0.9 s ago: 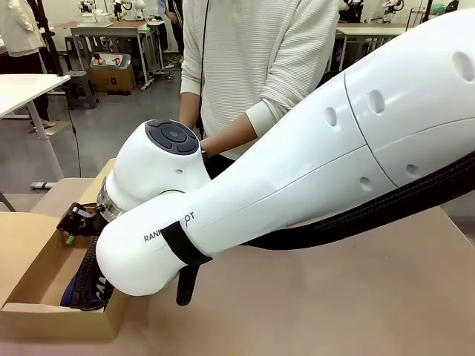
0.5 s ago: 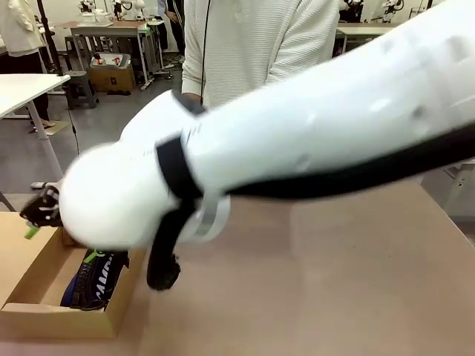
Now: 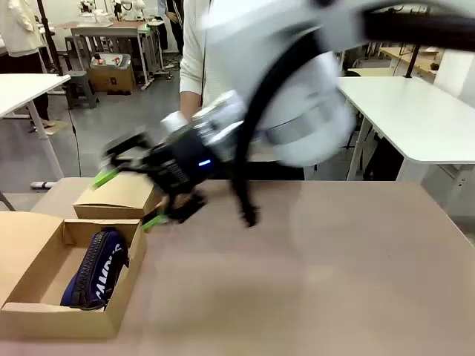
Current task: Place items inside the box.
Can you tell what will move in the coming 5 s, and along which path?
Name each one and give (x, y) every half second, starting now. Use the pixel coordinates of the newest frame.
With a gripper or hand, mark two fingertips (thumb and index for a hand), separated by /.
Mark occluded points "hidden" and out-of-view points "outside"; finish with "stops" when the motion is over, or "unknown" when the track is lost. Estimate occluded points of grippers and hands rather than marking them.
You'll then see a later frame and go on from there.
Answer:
hand on the left: (200, 150)/(197, 163) (202, 171)/(199, 185) (200, 181)/(196, 195) (199, 191)/(194, 205) (208, 192)/(203, 206) (217, 193)/(212, 207) (223, 193)/(218, 207) stops
hand on the right: outside (278, 171)/(279, 177) (289, 182)/(292, 192) (301, 193)/(304, 207) (304, 192)/(307, 206) (307, 190)/(310, 205) (311, 190)/(313, 205) stops
robot's right gripper: (148, 224)/(107, 184) (149, 229)/(108, 188) (293, 177)/(286, 115) (421, 168)/(440, 112) (415, 179)/(430, 127) (420, 176)/(438, 123) stops

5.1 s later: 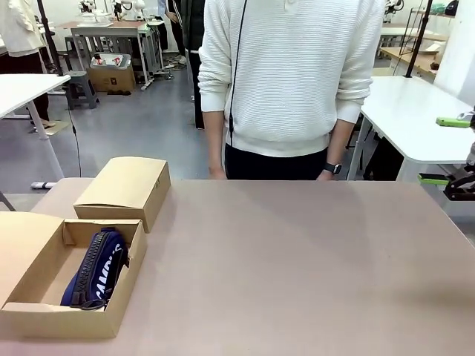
cardboard box with hinged lid: (65, 275) (65, 275) (65, 275) (65, 275) (65, 273) (65, 271) (65, 267) (66, 262) (76, 273) (76, 277) (77, 278)
robot's left gripper: outside outside outside outside outside outside outside outside/(14, 218) (40, 244)/(69, 213) (71, 257)/(96, 229) (106, 259)/(118, 230)

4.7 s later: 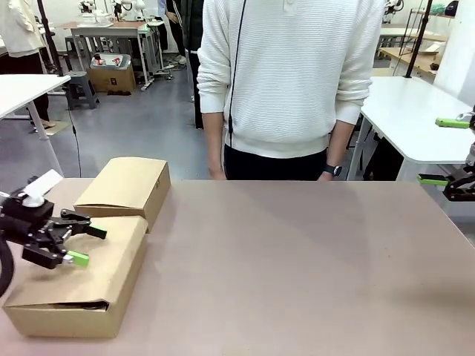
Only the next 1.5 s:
robot's left gripper: (88, 262)/(106, 235) (109, 259)/(121, 228) (91, 240)/(107, 210) (32, 214)/(54, 189)

